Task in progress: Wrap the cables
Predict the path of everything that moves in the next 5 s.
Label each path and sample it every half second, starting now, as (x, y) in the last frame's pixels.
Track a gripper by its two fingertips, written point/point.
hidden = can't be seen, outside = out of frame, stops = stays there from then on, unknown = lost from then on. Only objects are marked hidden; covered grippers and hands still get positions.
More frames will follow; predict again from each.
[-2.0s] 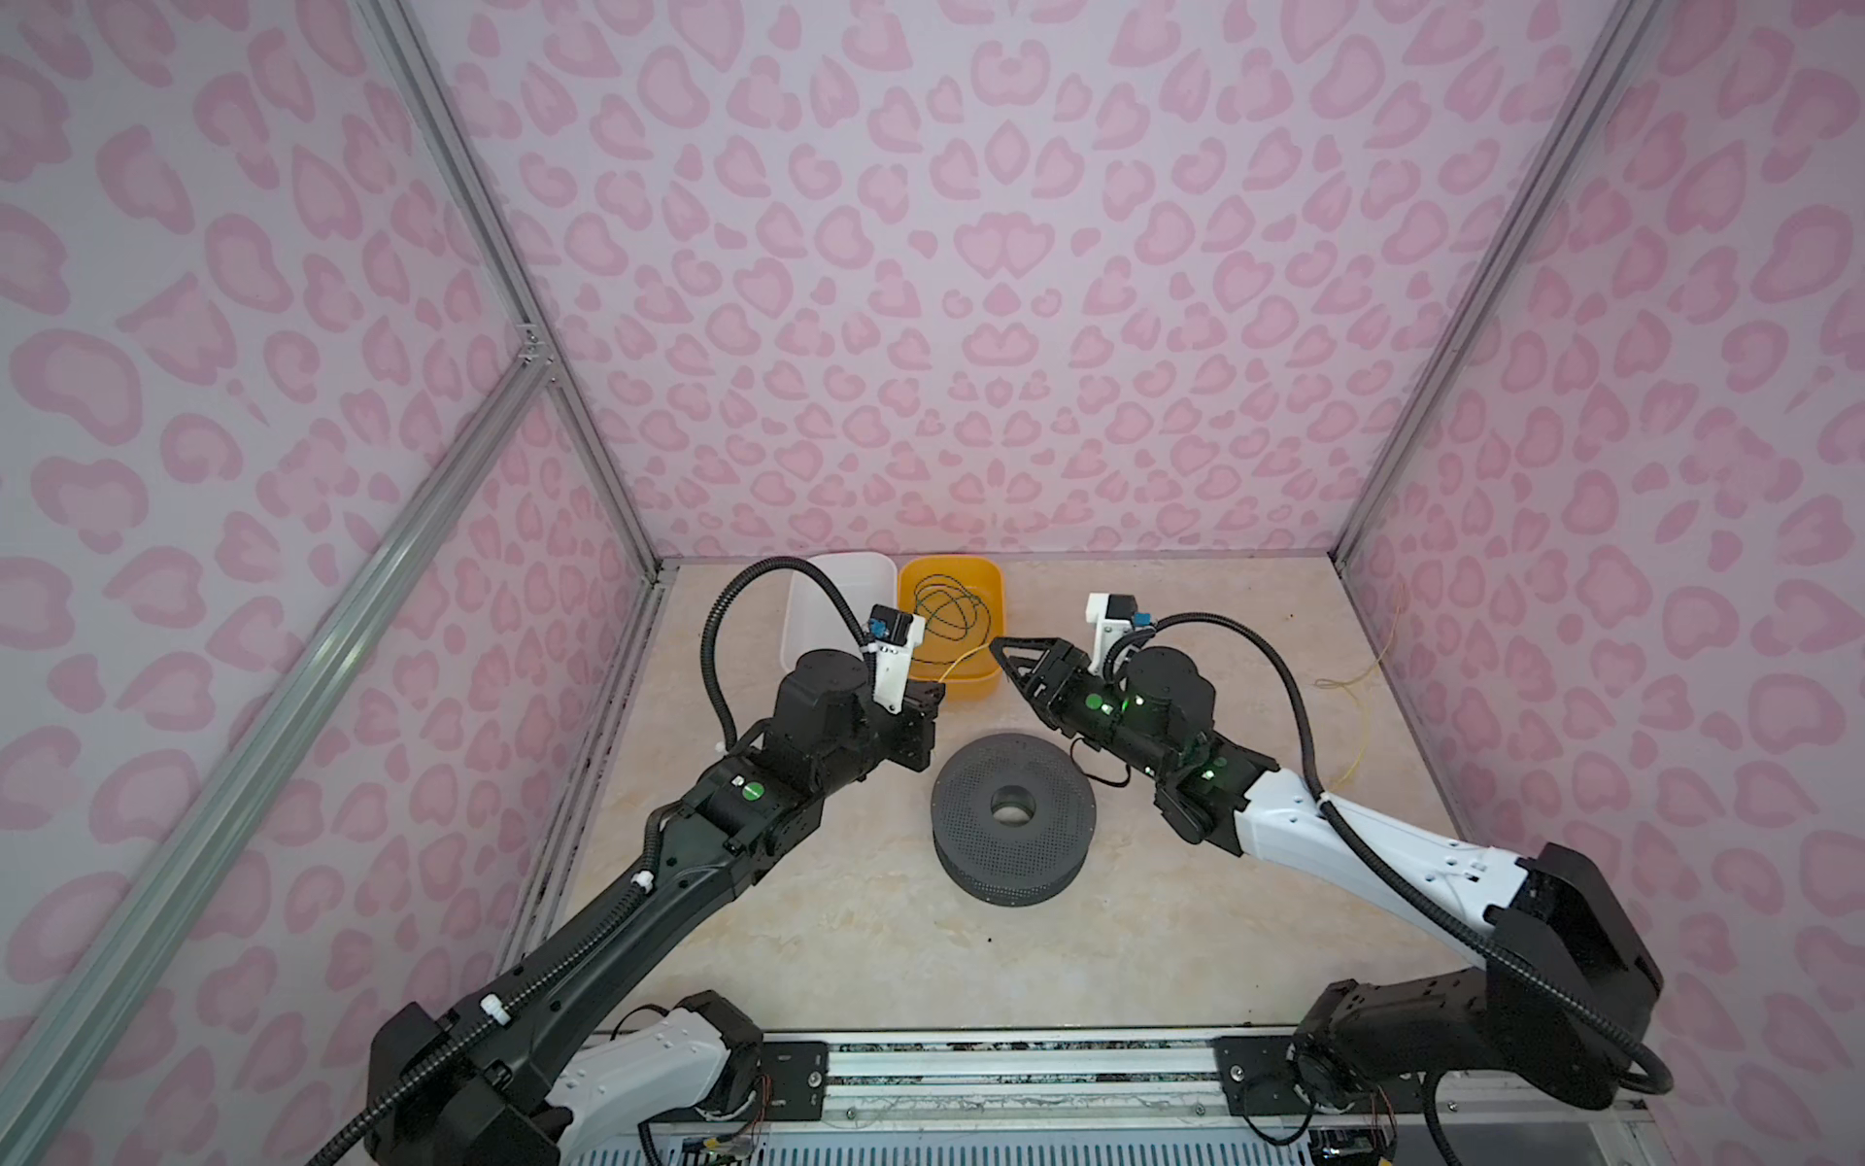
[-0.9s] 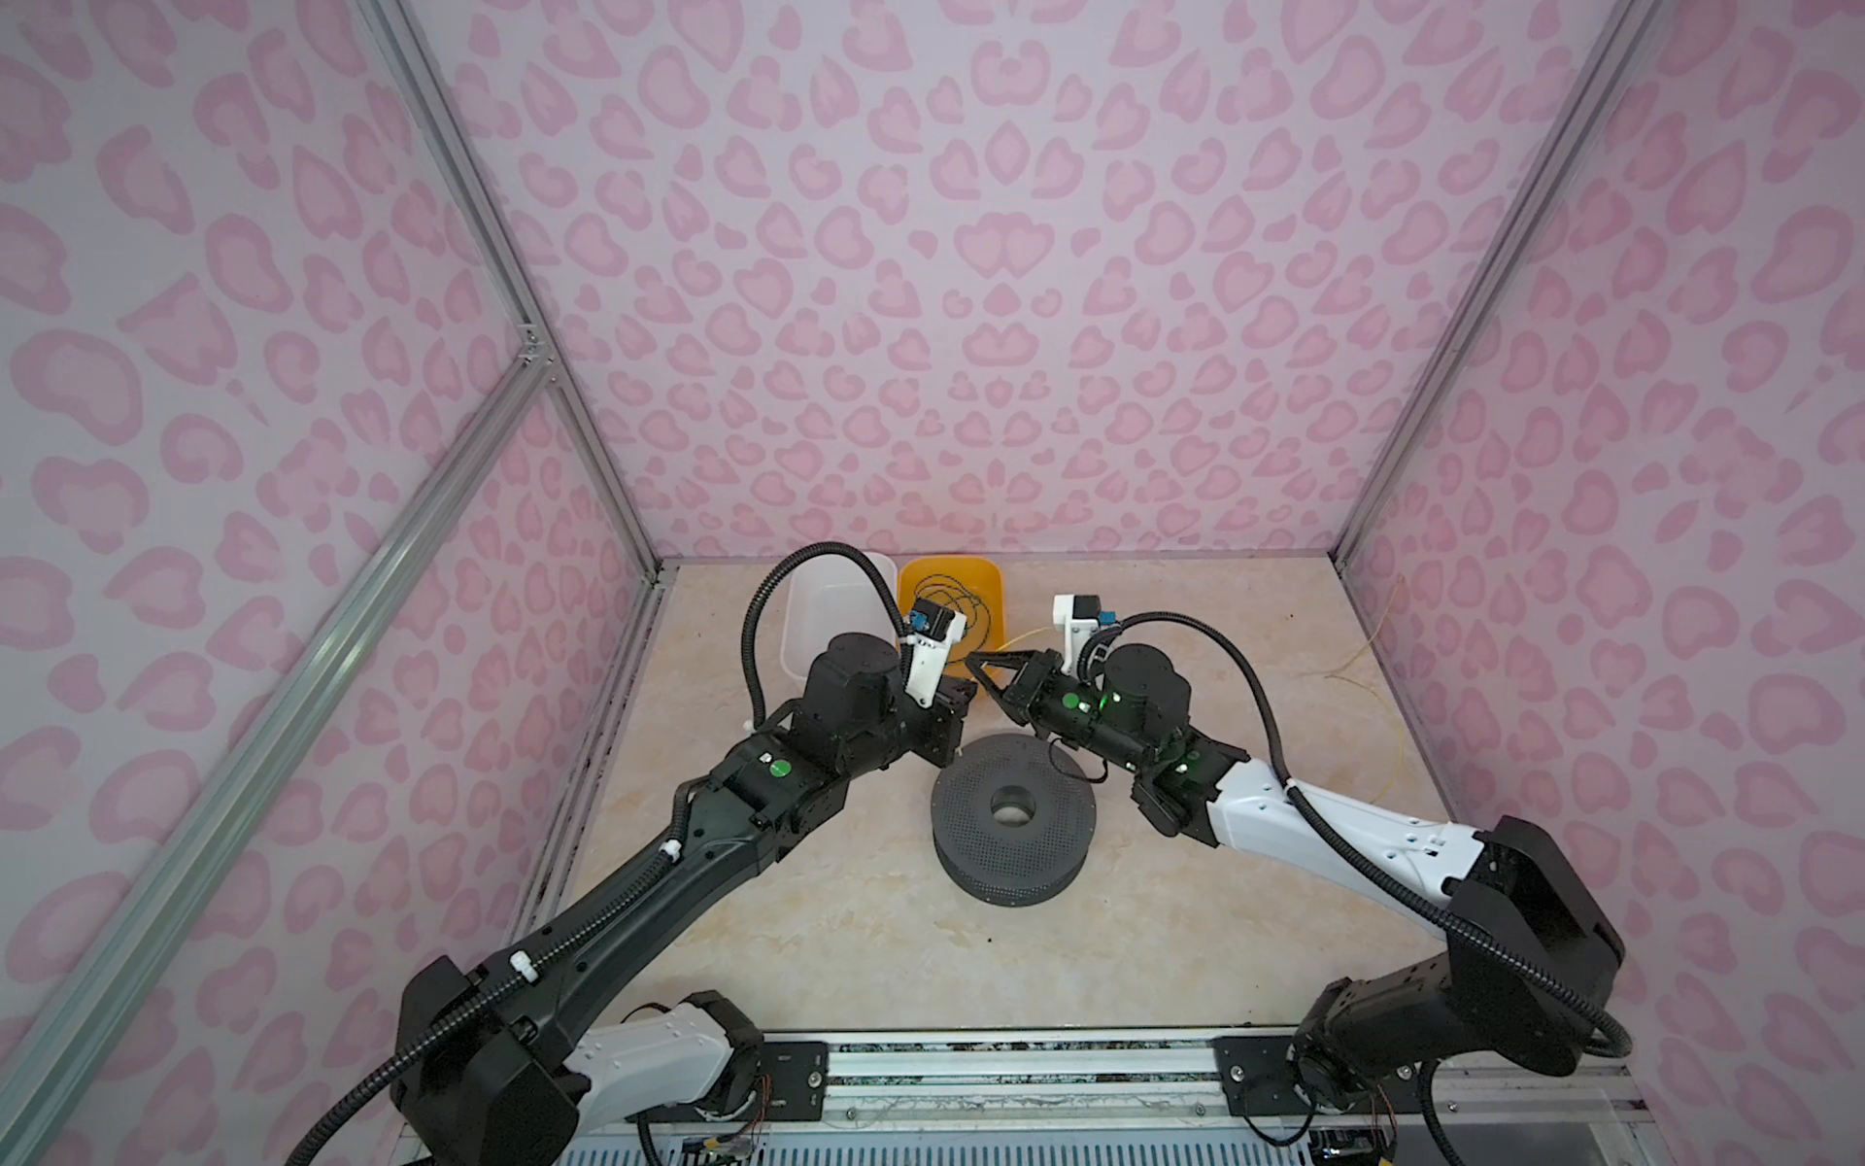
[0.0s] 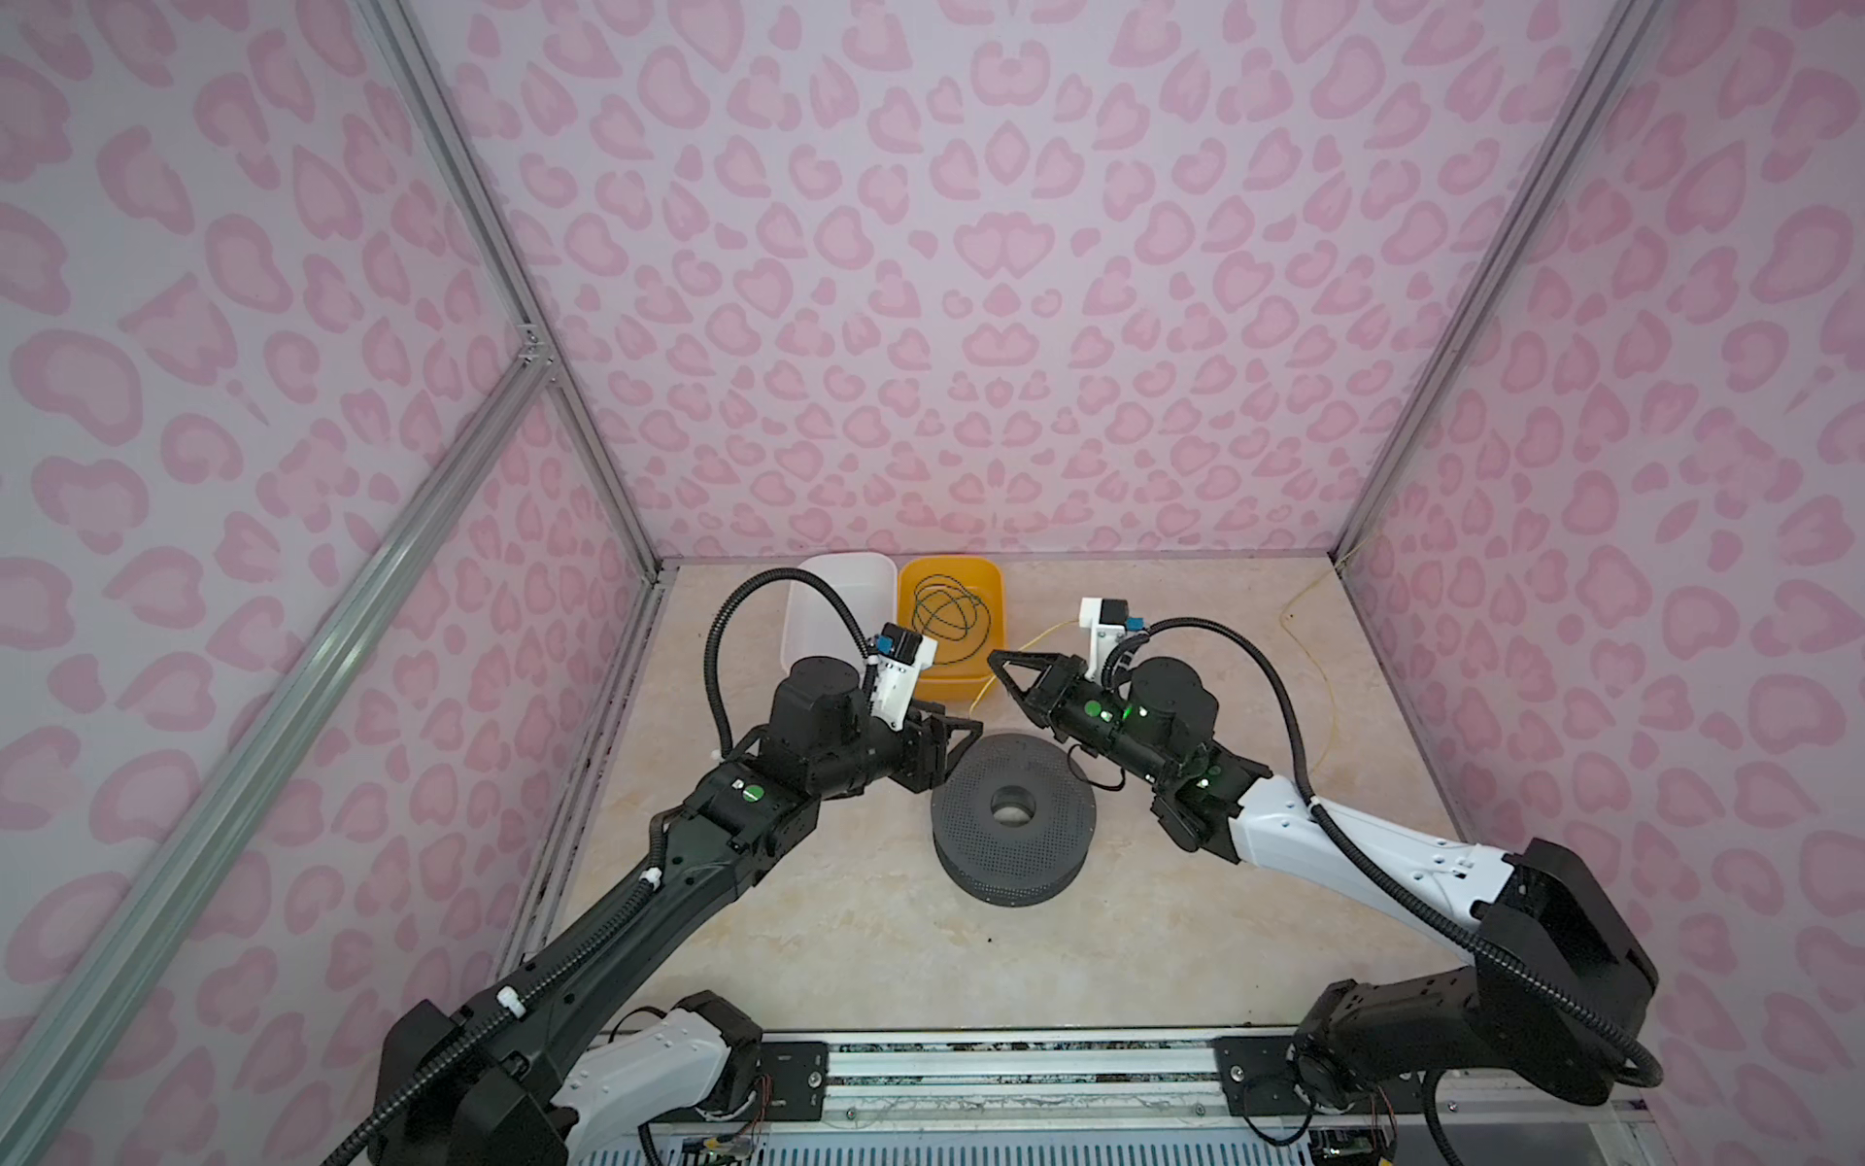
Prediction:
dark grey spool: (1011, 819) (1011, 819) (1011, 819) (1011, 819) (1011, 819) (1011, 819) (1011, 819) (1014, 817) (1008, 795) (953, 740) (915, 740)
thin yellow cable: (1201, 600) (1206, 600) (1206, 598) (1195, 596) (1189, 595) (1224, 577) (1255, 620) stops
robot's left gripper: (947, 712)/(982, 729) (990, 733)/(1001, 740) (985, 735)/(987, 736) (995, 752)/(997, 753) (1001, 763)/(1003, 764) (934, 802)/(974, 825) (900, 819)/(941, 813) (947, 815)/(964, 808) (961, 781)/(964, 780) (942, 721)/(945, 721) (937, 724)/(941, 725)
robot's right gripper: (991, 656)/(992, 657) (997, 653)/(997, 654) (1006, 653)/(1006, 654) (1014, 655)/(1014, 656) (1019, 661)/(1020, 661) (1071, 597)/(1072, 597) (1081, 652)/(1081, 652) (1087, 651)/(1087, 652) (1094, 651)/(1094, 652) (1104, 645)/(1104, 646) (1108, 645)/(1108, 646)

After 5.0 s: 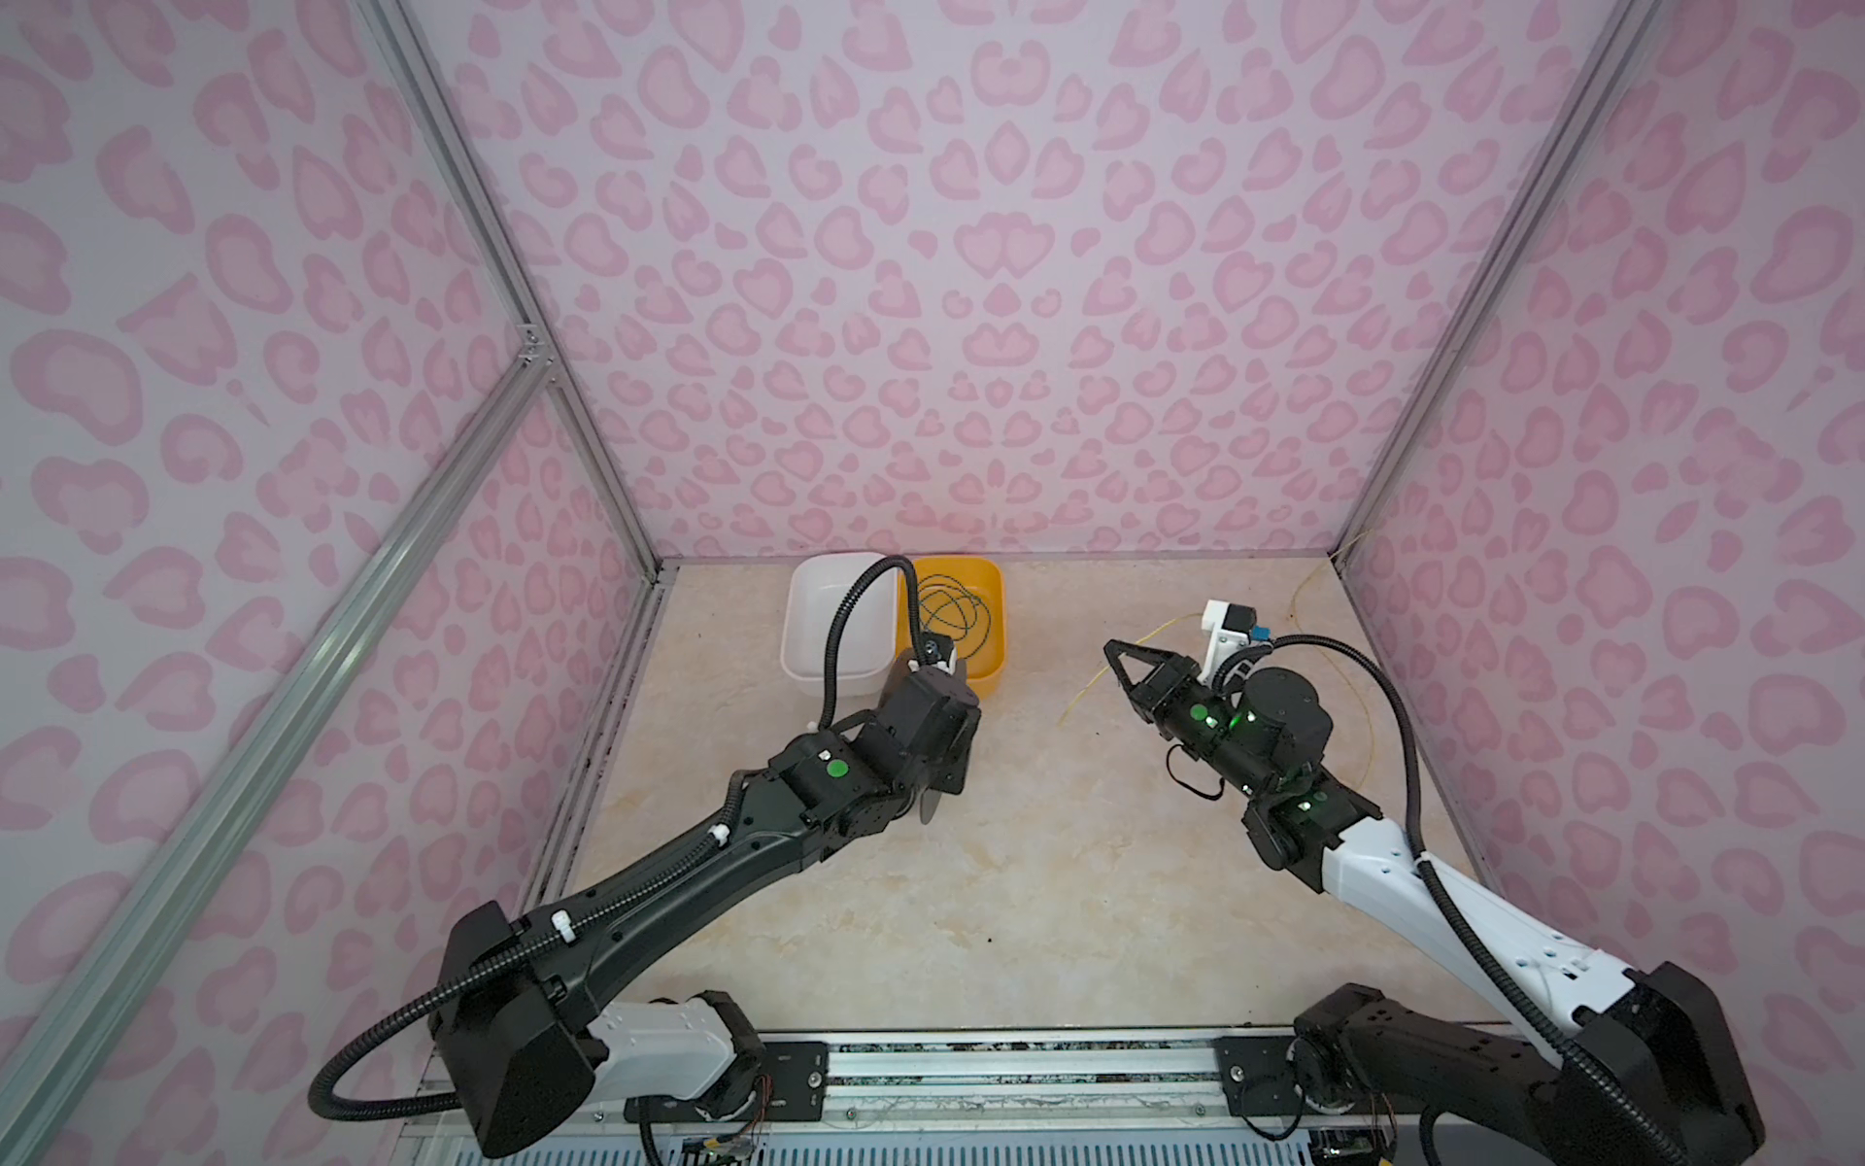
thin yellow cable: (1268, 621) (1268, 621) (1268, 621) (1268, 621) (1268, 621) (1268, 621) (1268, 621) (1206, 595) (1124, 604) (1101, 610) (1094, 612)
robot's left gripper: (937, 724)/(941, 725) (947, 730)/(950, 731) (946, 734)/(949, 735) (950, 733)/(954, 733) (952, 730)/(957, 730) (947, 727)/(968, 730) (938, 709)/(981, 716) (851, 696)/(914, 702) (833, 716)/(894, 716) (864, 724)/(918, 725) (871, 731)/(916, 734)
robot's right gripper: (1108, 645)/(1108, 646) (1107, 646)/(1107, 647) (1106, 649)/(1106, 650) (1105, 653)/(1106, 654) (1105, 654)/(1105, 654) (1105, 654)/(1105, 654) (1102, 655)/(1102, 656) (1015, 636)/(1016, 636) (929, 639)/(929, 640) (914, 665)/(915, 665) (909, 666)/(910, 666)

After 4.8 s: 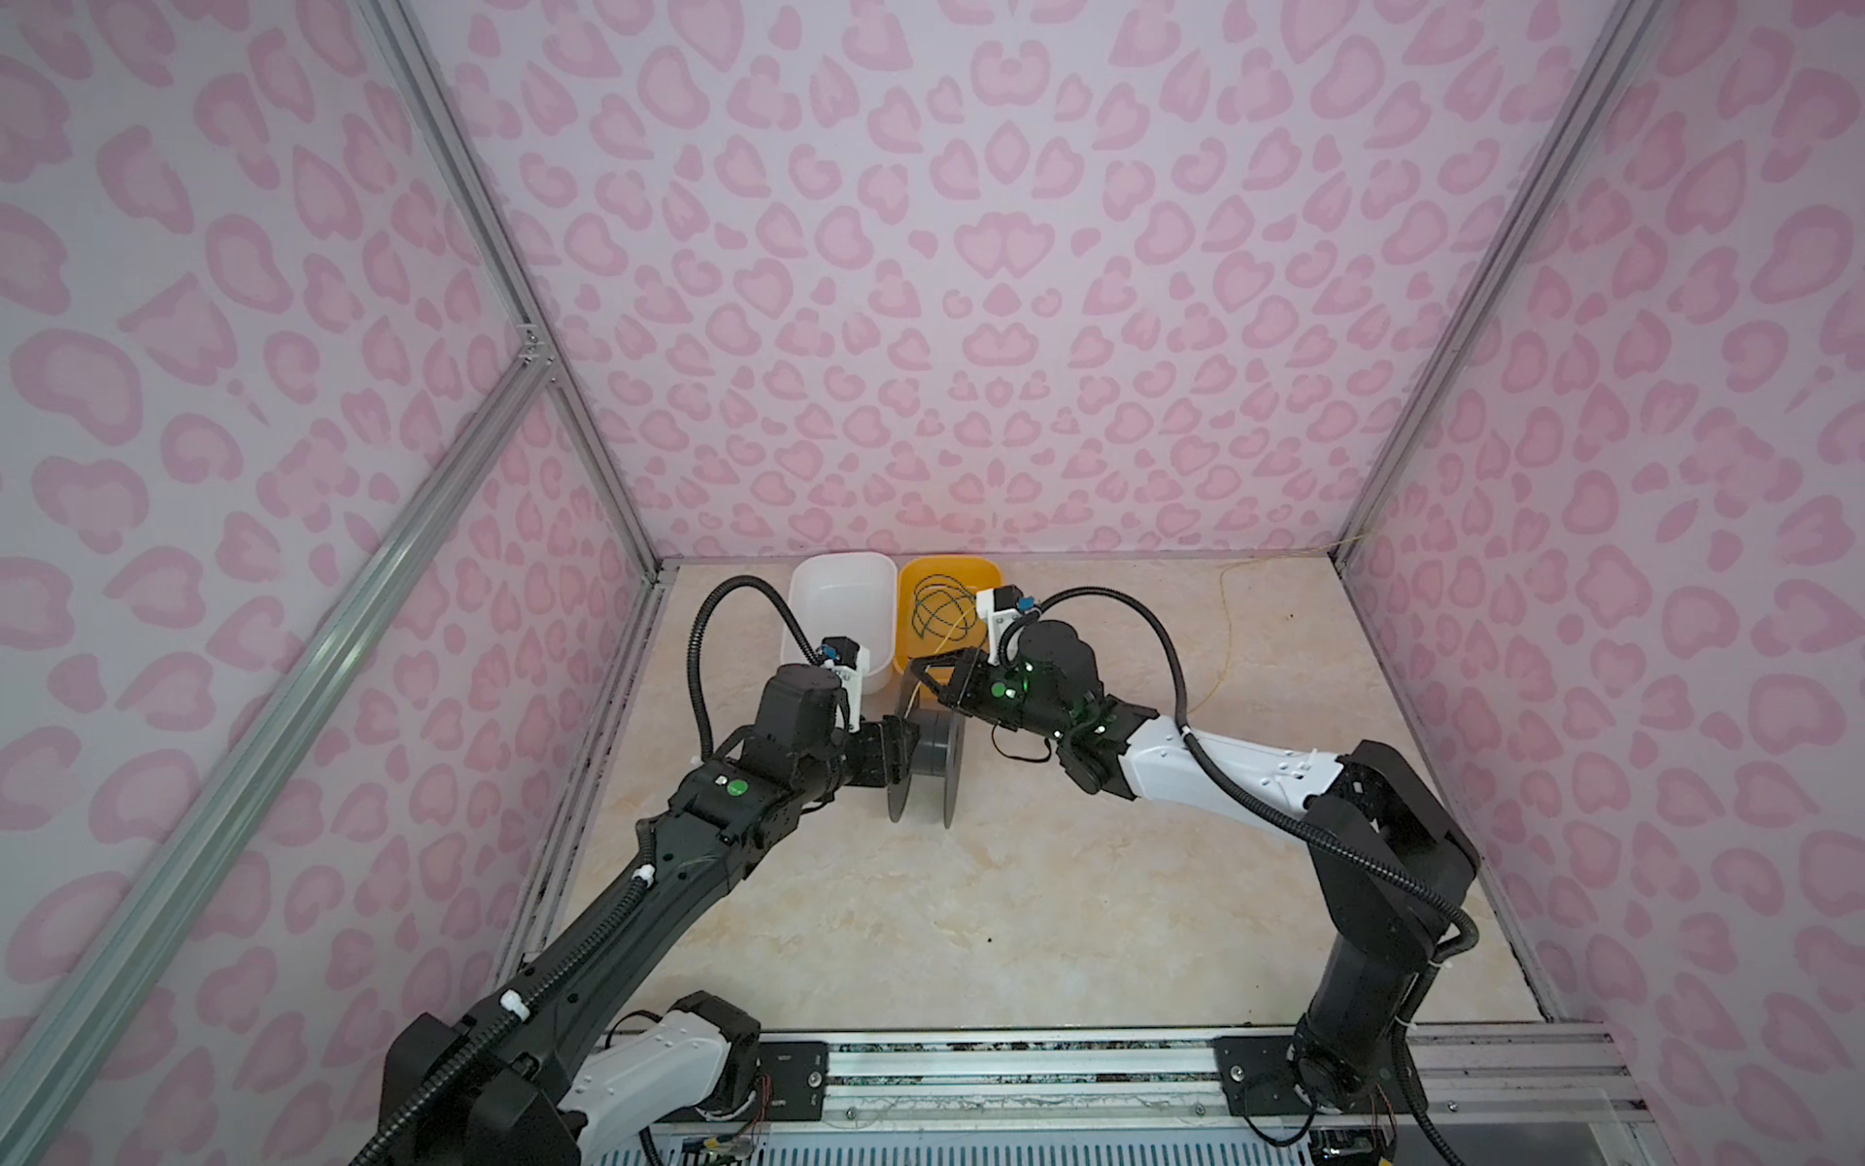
dark grey spool: (927, 743) (927, 743) (924, 743) (920, 744) (915, 749) (901, 763) (896, 765) (891, 766) stops
thin yellow cable: (1096, 612) (1093, 612) (1093, 612) (1093, 612) (1089, 616) (1073, 634) (1068, 659) (1063, 684) (1057, 697) stops
robot's left gripper: (869, 729)/(917, 731) (881, 729)/(921, 735) (883, 722)/(912, 726) (891, 725)/(900, 727) (886, 730)/(890, 731) (866, 743)/(871, 744) (858, 745)/(863, 746) stops
robot's right gripper: (912, 666)/(912, 667) (907, 665)/(908, 665) (905, 665)/(905, 665) (905, 664)/(905, 665) (902, 668)/(903, 668) (939, 639)/(953, 650) (1072, 618)/(1091, 630) (1237, 612)/(1268, 632) (1201, 591)/(1233, 613) (1181, 580)/(1200, 604) (1185, 582)/(1186, 583)

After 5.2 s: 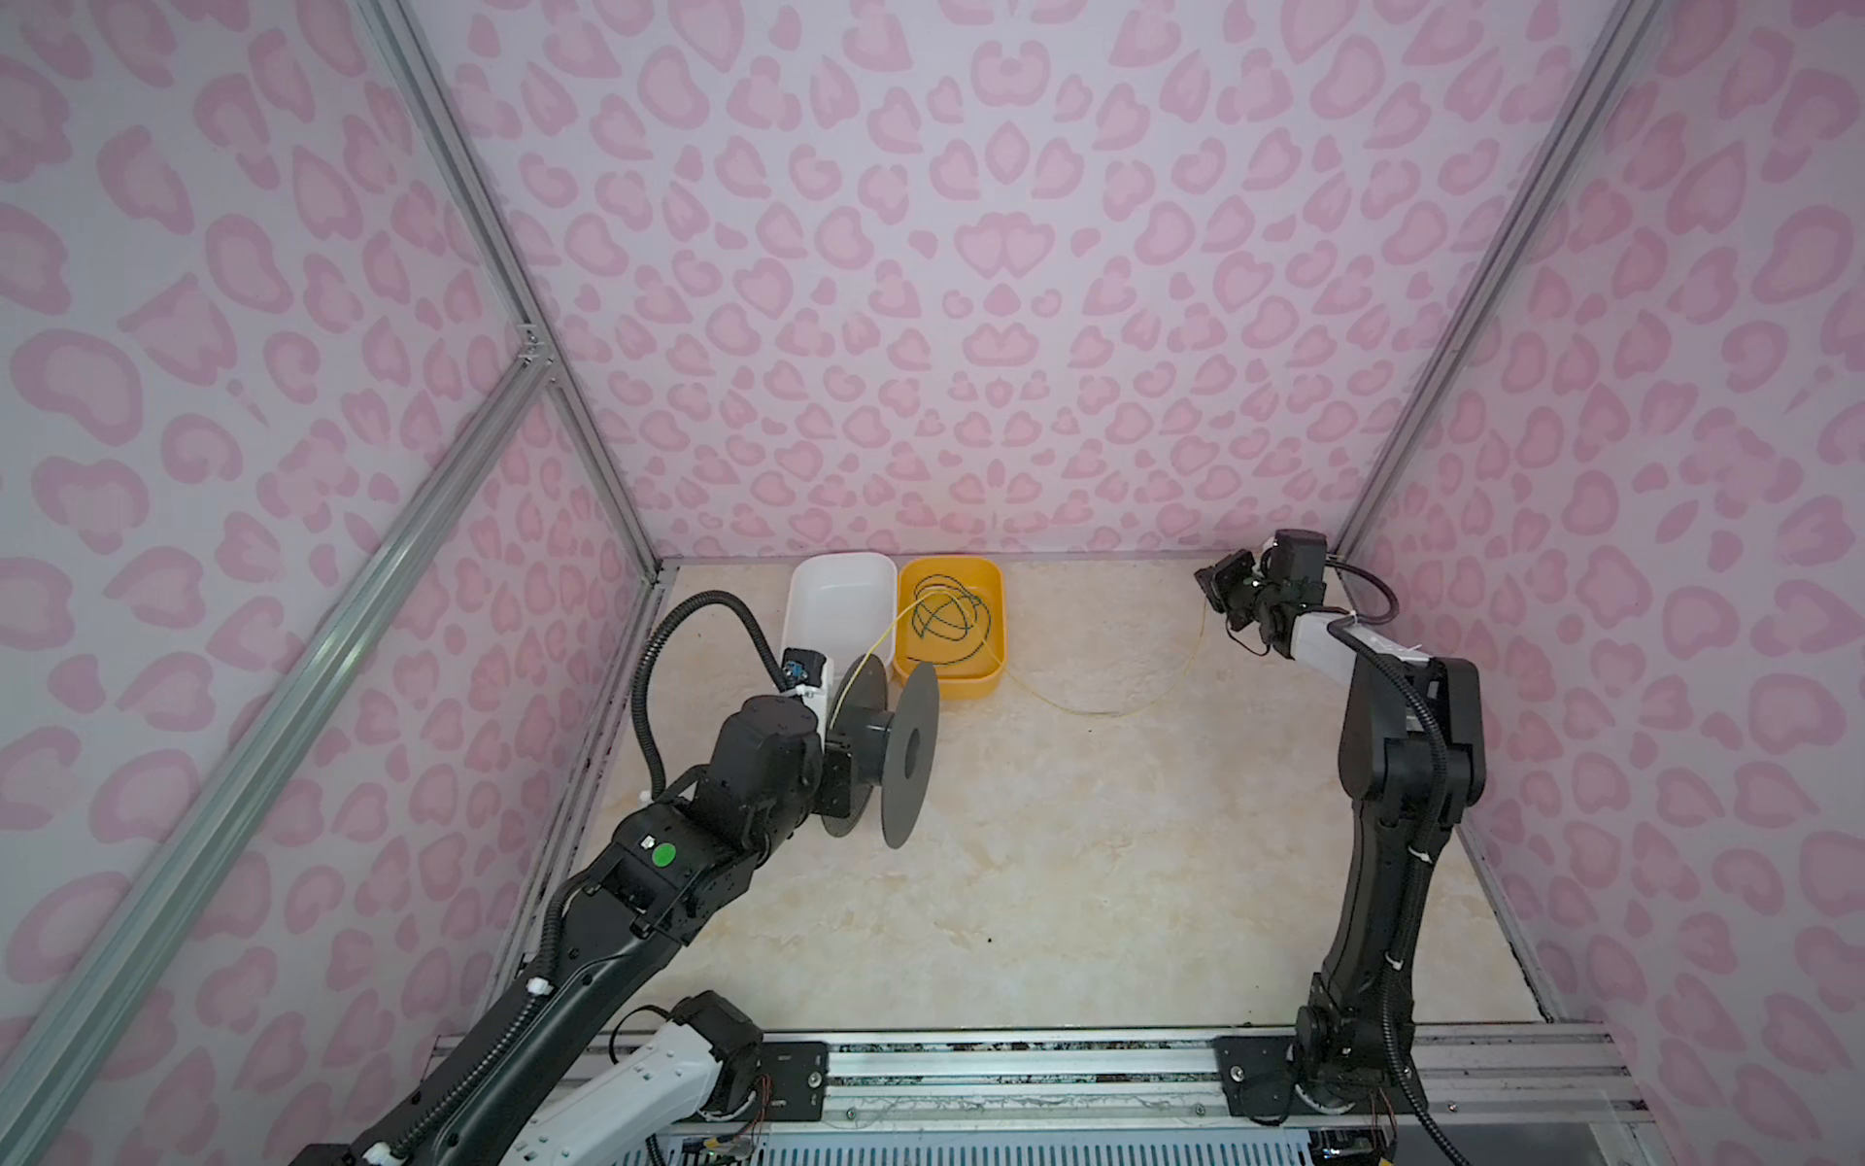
dark grey spool: (880, 749) (848, 635) (880, 580) (836, 446) (802, 388) (817, 424) (857, 484) (889, 513) (908, 532) (928, 552) (962, 589)
thin yellow cable: (1049, 691) (1026, 653) (1033, 634) (1005, 659) (981, 689) (1027, 675) (1107, 622) (1099, 560) (1113, 497) (1128, 433) (1174, 384)
robot's left gripper: (836, 732)/(841, 733) (782, 628)/(787, 628) (800, 568)/(805, 569) (763, 458)/(768, 457) (739, 398)/(744, 396) (769, 434)/(774, 433) (833, 478)/(837, 477) (855, 498)/(859, 498) (866, 526)/(870, 526) (908, 544)/(912, 543) (936, 591)/(940, 591)
robot's right gripper: (1197, 573)/(1197, 574) (1217, 619)/(1218, 620) (1223, 639)/(1224, 640) (1192, 676)/(1193, 677) (1114, 685)/(1115, 685) (1126, 597)/(1127, 597) (1094, 546)/(1096, 546) (1017, 569)/(1018, 569) (1020, 495)/(1021, 495) (1058, 379)/(1058, 379) (1137, 303)/(1137, 303)

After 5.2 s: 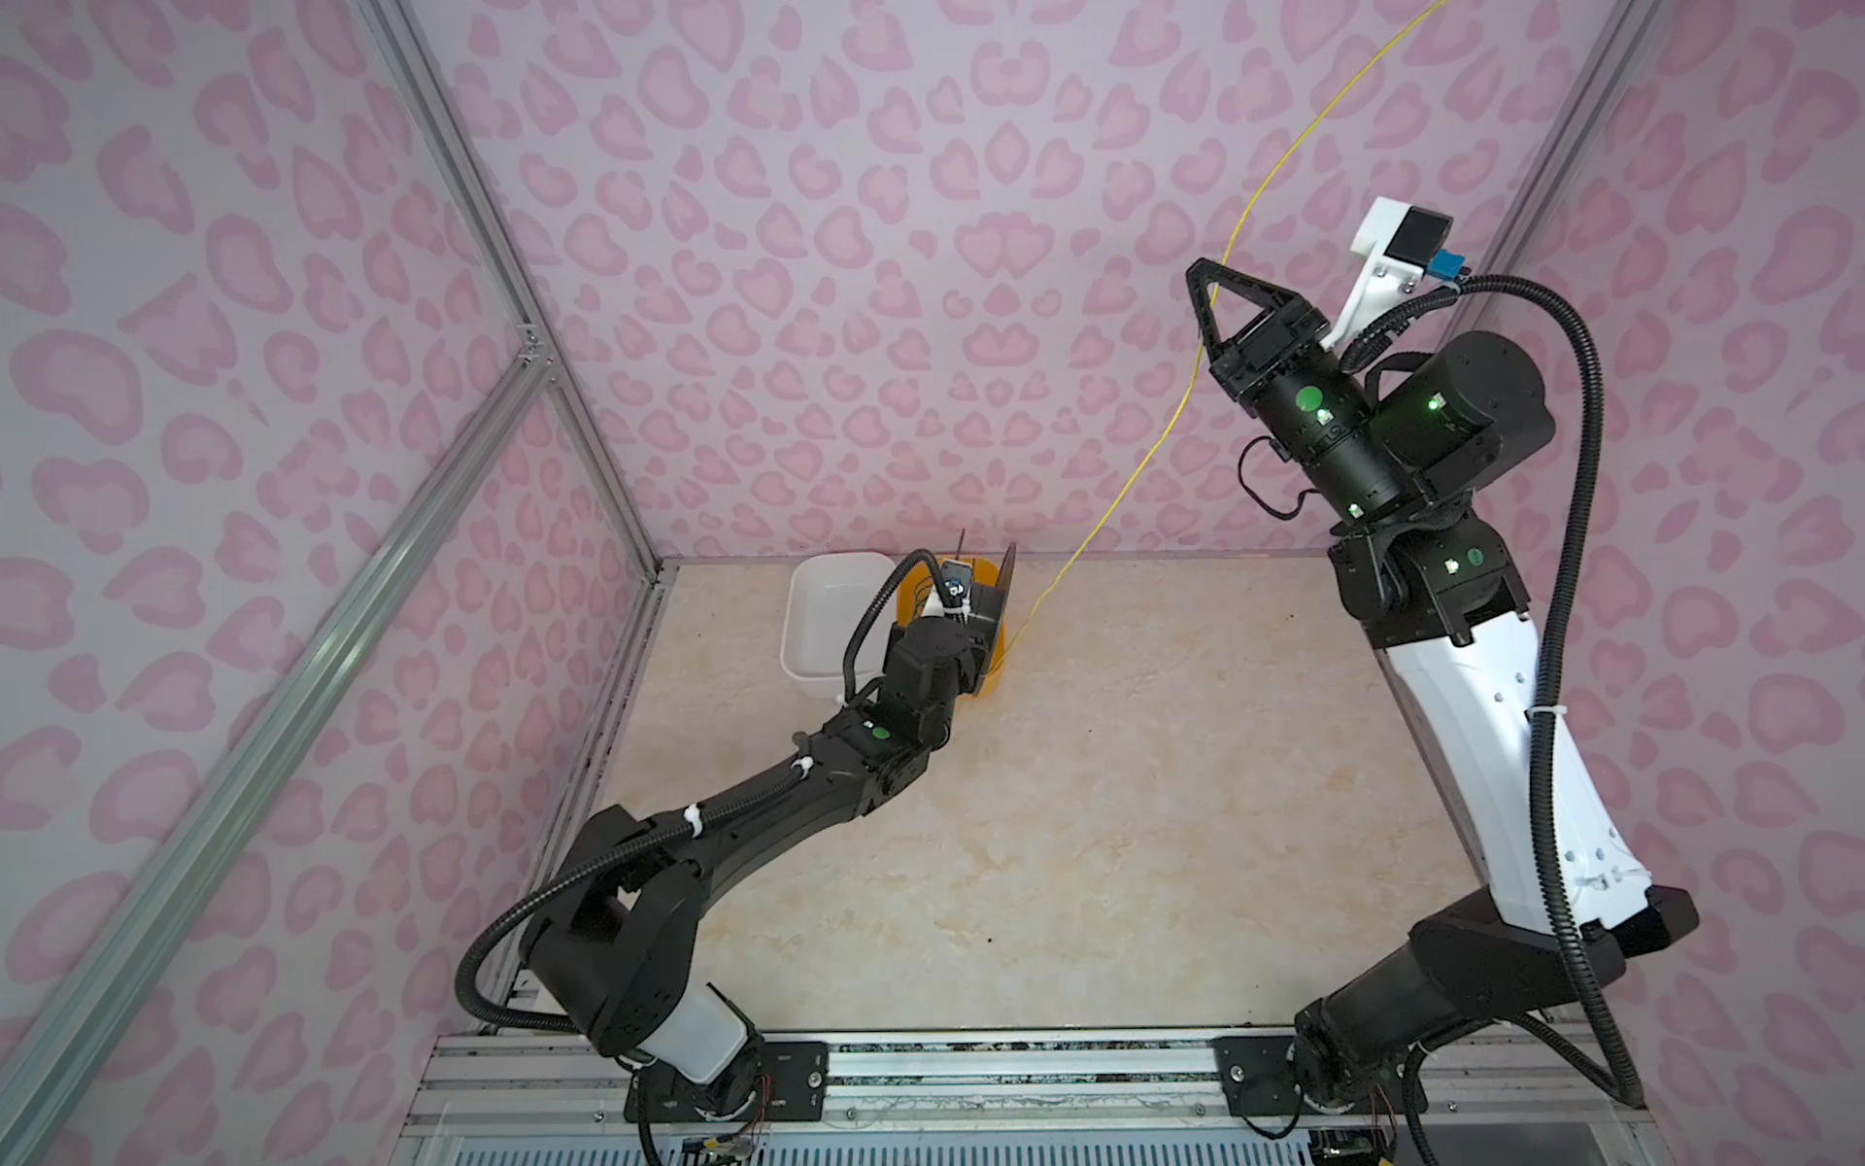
dark grey spool: (979, 609) (975, 670) (970, 730) (954, 763) (922, 754) (927, 669) (941, 565) (956, 461) (973, 466) (983, 554) (987, 633)
thin yellow cable: (1201, 367) (1215, 374) (1230, 381) (1222, 411) (1180, 477) (1139, 529) (1098, 577) (1057, 626) (1077, 666) (1131, 632) (1169, 592)
robot's left gripper: (942, 606)/(947, 607) (954, 707)/(958, 709) (934, 766)/(938, 769) (906, 773)/(911, 775) (862, 760)/(867, 763) (857, 716)/(862, 720) (894, 574)/(899, 575) (915, 489)/(921, 488) (938, 479)/(943, 479) (978, 531)/(982, 531) (964, 635)/(968, 636)
robot's right gripper: (1190, 268)/(1191, 269) (1253, 236)/(1253, 237) (1266, 268)/(1267, 269) (1269, 304)/(1270, 305) (1229, 377)/(1229, 378) (1221, 499)/(1222, 500) (1183, 603)/(1184, 604) (1124, 669)/(1125, 670) (1174, 669)/(1175, 670) (1172, 586)/(1173, 586) (1229, 511)/(1230, 511)

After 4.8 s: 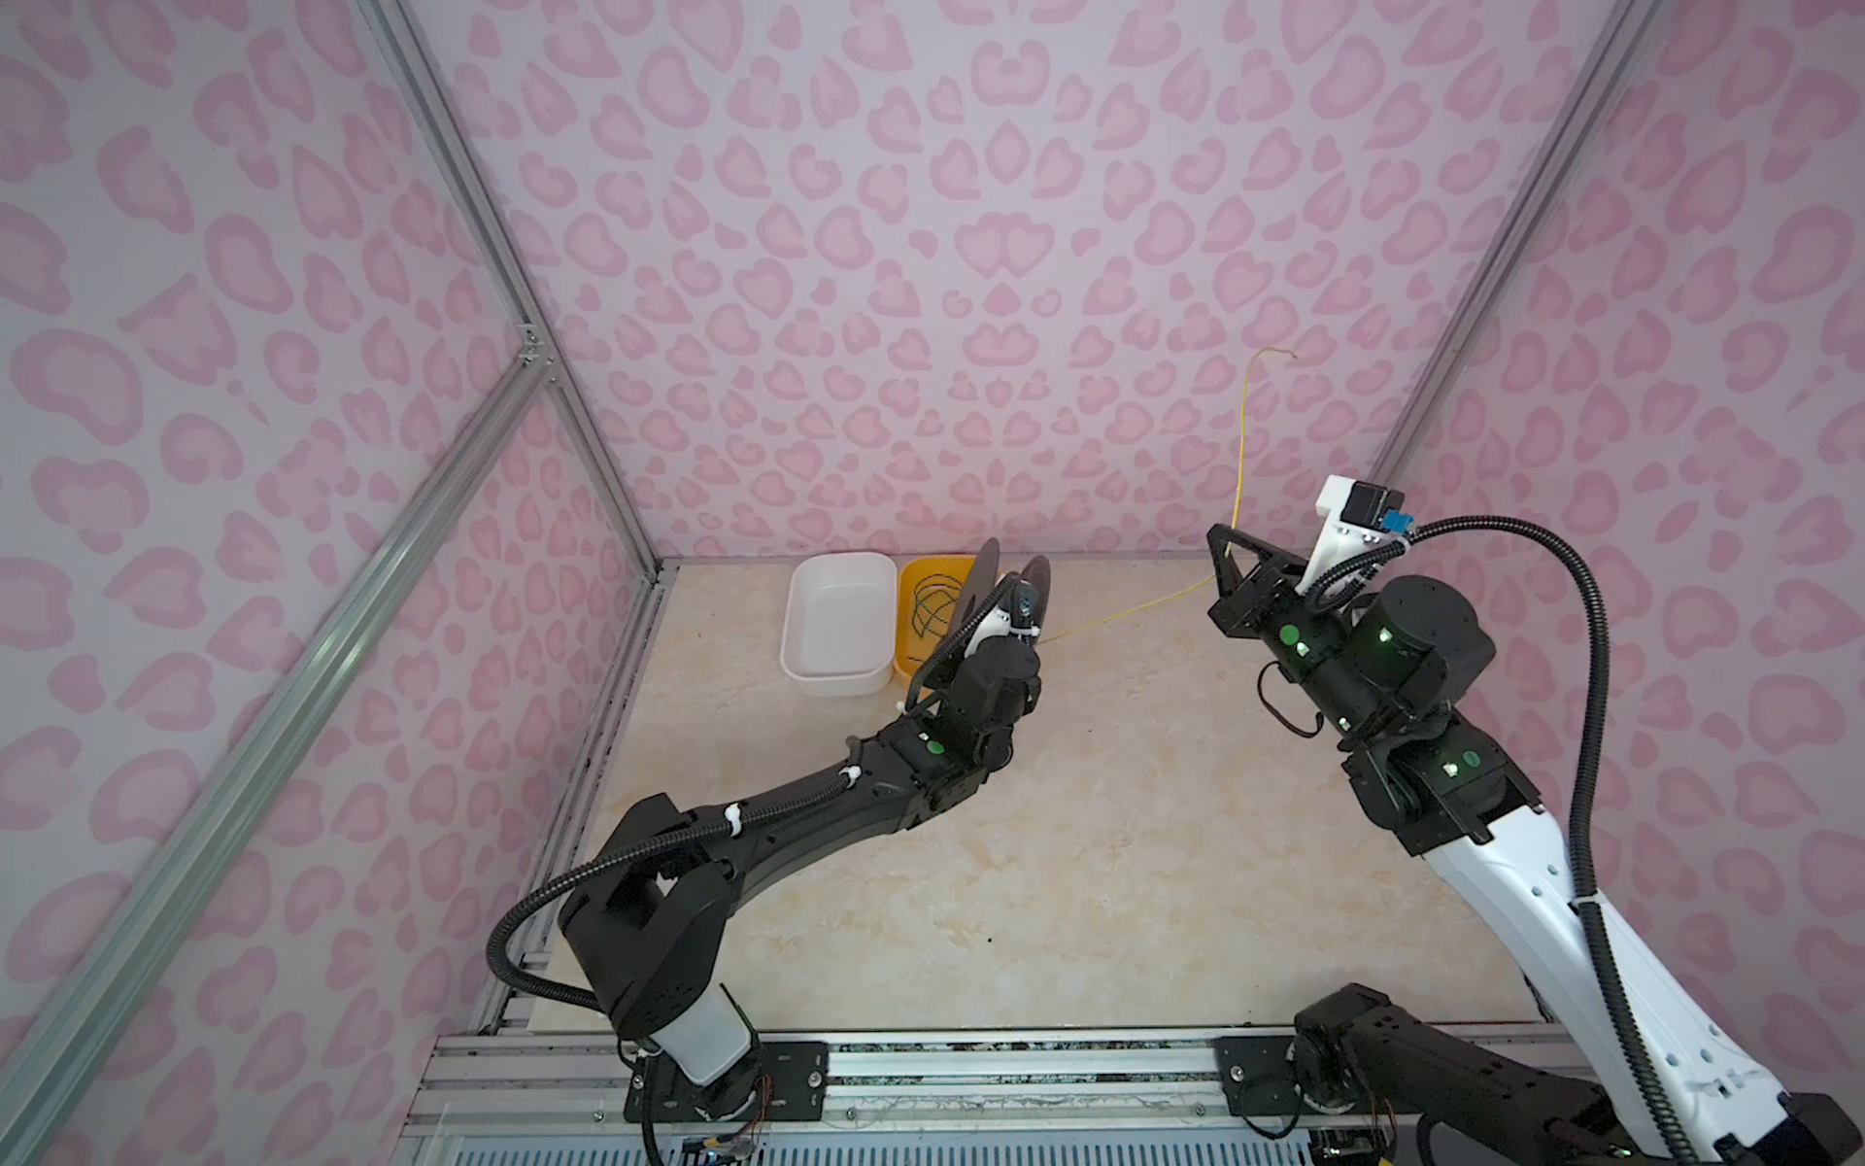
dark grey spool: (988, 615) (985, 659) (988, 673) (985, 685) (976, 700) (973, 707) (968, 714) (968, 726) (971, 743) (974, 731) (976, 693)
thin yellow cable: (1166, 600) (1174, 580) (1195, 525) (1224, 487) (1236, 487) (1234, 486) (1224, 493) (1212, 505) (1174, 541) (1129, 578) (1086, 611)
robot's left gripper: (971, 616)/(975, 618) (955, 673)/(959, 675) (940, 704)/(945, 705) (937, 725)/(941, 726) (926, 739)/(930, 740) (919, 747)/(923, 748) (915, 751)/(919, 753) (909, 756)/(913, 758) (911, 774)/(915, 776) (923, 766)/(928, 769) (919, 722)/(923, 724)
robot's right gripper: (1215, 528)/(1216, 528) (1220, 506)/(1221, 507) (1217, 476)/(1218, 477) (1229, 455)/(1230, 456) (1247, 452)/(1247, 452) (1274, 432)/(1274, 432) (1285, 416)/(1285, 417) (1284, 411)/(1285, 411) (1248, 448)/(1248, 449) (1217, 500)/(1218, 501) (1182, 594)/(1183, 595)

